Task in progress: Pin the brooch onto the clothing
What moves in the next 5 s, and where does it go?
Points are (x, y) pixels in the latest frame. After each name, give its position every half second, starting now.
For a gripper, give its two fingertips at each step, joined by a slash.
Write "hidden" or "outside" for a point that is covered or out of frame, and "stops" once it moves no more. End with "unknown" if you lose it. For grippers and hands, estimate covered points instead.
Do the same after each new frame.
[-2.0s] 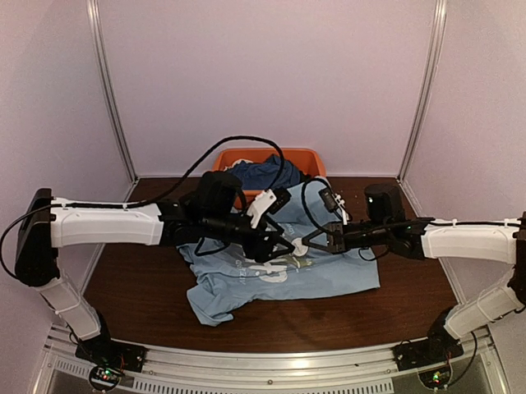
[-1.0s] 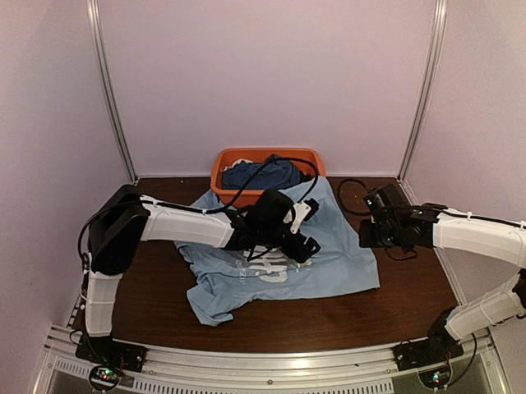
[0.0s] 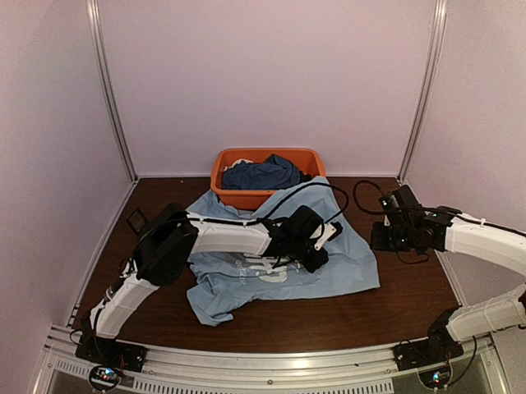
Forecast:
round white brooch: hidden hidden (342, 255) (339, 255) (336, 258) (332, 261) stops
robot's right gripper: (377, 239)/(377, 239) (366, 245)/(366, 245) (349, 249)/(349, 249) (342, 250)/(342, 250) (338, 255)/(338, 255) (333, 258)/(333, 258) (333, 257)/(333, 257) (338, 257)/(338, 257) (343, 256)/(343, 256) (340, 258)/(340, 258) (337, 254)/(337, 254)

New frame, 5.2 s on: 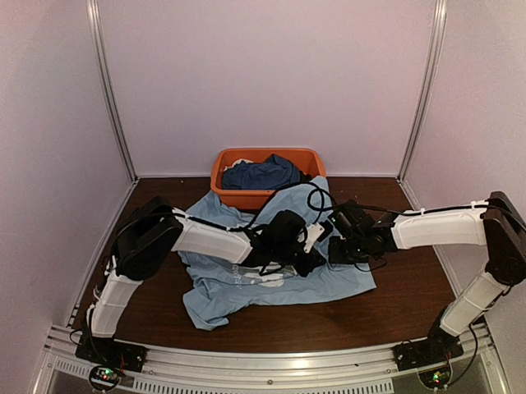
round white brooch: (332, 262) hidden hidden hidden hidden hidden (349, 258) (349, 259) (348, 260) (344, 262) (341, 263)
robot's left gripper: (325, 262)/(325, 263) (323, 261)/(324, 261) (323, 260)/(323, 260) (321, 260)/(322, 260) (316, 260)/(316, 261) (307, 255)/(323, 269) (317, 240)/(329, 260) (322, 249)/(328, 265) (325, 261)/(325, 261) (327, 264)/(327, 265) (328, 265)/(328, 265)
robot's right gripper: (336, 255)/(336, 255) (333, 255)/(333, 255) (330, 257)/(330, 257) (332, 257)/(332, 257) (344, 258)/(344, 258) (351, 257)/(351, 257) (354, 251)/(354, 251) (355, 251)/(355, 251) (353, 254)/(353, 254) (349, 258)/(349, 258) (345, 260)/(345, 260)

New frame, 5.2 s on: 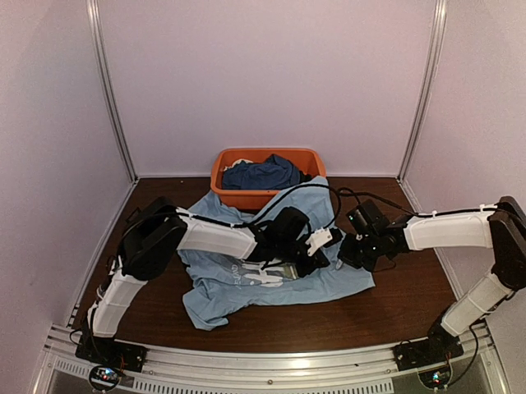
round white brooch: (339, 263) (343, 259) (343, 263) (340, 260) (338, 260) (335, 262) (336, 261) (337, 259) (335, 263) (334, 269) (332, 274)
robot's left gripper: (328, 265)/(328, 265) (328, 264)/(328, 264) (328, 264)/(328, 265) (328, 264)/(328, 264) (329, 264)/(329, 265) (329, 264)/(329, 264) (331, 260)/(331, 260) (331, 259)/(331, 259) (330, 260)/(331, 260) (330, 260)/(330, 260) (316, 257)/(324, 275)
robot's right gripper: (344, 259)/(344, 259) (348, 255)/(348, 255) (347, 259)/(347, 259) (346, 255)/(346, 255) (343, 256)/(343, 256) (338, 257)/(338, 257) (337, 258)/(337, 258) (339, 253)/(339, 253) (340, 258)/(340, 258) (336, 262)/(336, 262) (335, 269)/(335, 269)

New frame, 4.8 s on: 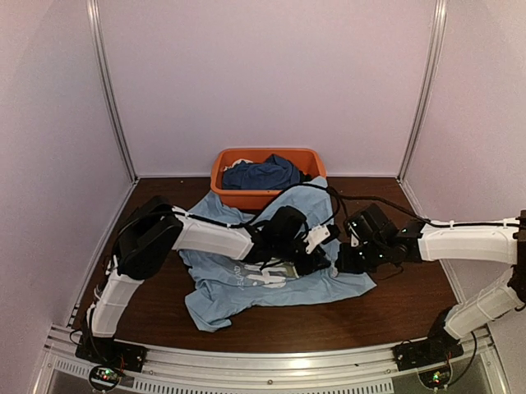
round white brooch: (334, 271) (330, 278) (327, 282) (326, 281) (324, 280) (324, 279) (323, 279) (324, 278) (326, 274) stops
robot's left gripper: (324, 256)/(329, 267) (311, 259)/(319, 280) (323, 257)/(325, 276) (319, 264)/(318, 277) (313, 264)/(312, 279) (318, 270)/(316, 282) (320, 276)/(318, 283) (319, 280)/(319, 282) (319, 277)/(319, 279) stops
robot's right gripper: (337, 265)/(337, 265) (334, 272)/(334, 272) (326, 275)/(326, 275) (324, 274)/(324, 274) (324, 274)/(324, 274) (324, 273)/(324, 273) (324, 273)/(324, 273) (325, 274)/(325, 274) (324, 267)/(335, 265) (334, 257)/(347, 254) (325, 267)/(337, 264)

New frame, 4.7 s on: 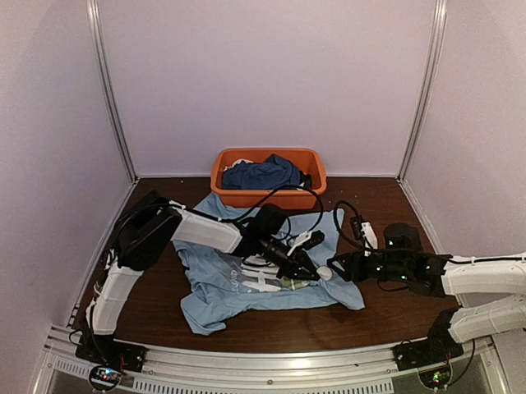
robot's left gripper: (318, 278)/(318, 279) (318, 276)/(318, 277) (318, 276)/(317, 277) (317, 275)/(317, 276) (317, 274)/(317, 275) (317, 274)/(316, 275) (315, 269)/(313, 278) (316, 260)/(313, 273) (320, 261)/(317, 272) stops
robot's right gripper: (328, 262)/(340, 258) (322, 267)/(333, 263) (315, 267)/(333, 260) (320, 268)/(326, 266) (322, 266)/(326, 264) (323, 265)/(323, 265) (322, 266)/(322, 266) (322, 267)/(322, 267) (321, 263)/(321, 263) stops

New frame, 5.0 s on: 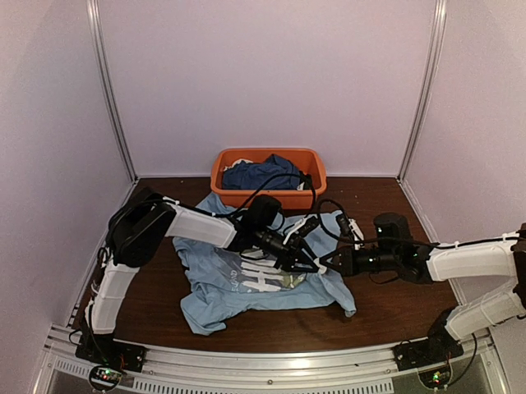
round white brooch: (321, 266) (322, 266) (323, 267) (323, 268) (323, 268) (322, 268) (322, 268) (321, 268) (325, 264) (332, 256) hidden
robot's left gripper: (319, 265)/(317, 271) (320, 265)/(318, 269) (319, 266)/(319, 267) (319, 267)/(319, 268) (319, 267)/(318, 269) (319, 266)/(318, 269) (318, 267)/(318, 269) (317, 268)/(316, 272) (305, 260)/(304, 272) (281, 230)/(294, 239) (254, 241)/(271, 249)
robot's right gripper: (321, 261)/(321, 261) (321, 260)/(321, 260) (321, 260)/(321, 260) (321, 262)/(321, 262) (322, 262)/(322, 262) (321, 262)/(321, 262) (321, 263)/(321, 263) (322, 264)/(322, 264) (325, 260)/(325, 260) (317, 257)/(317, 257) (305, 261)/(324, 250)

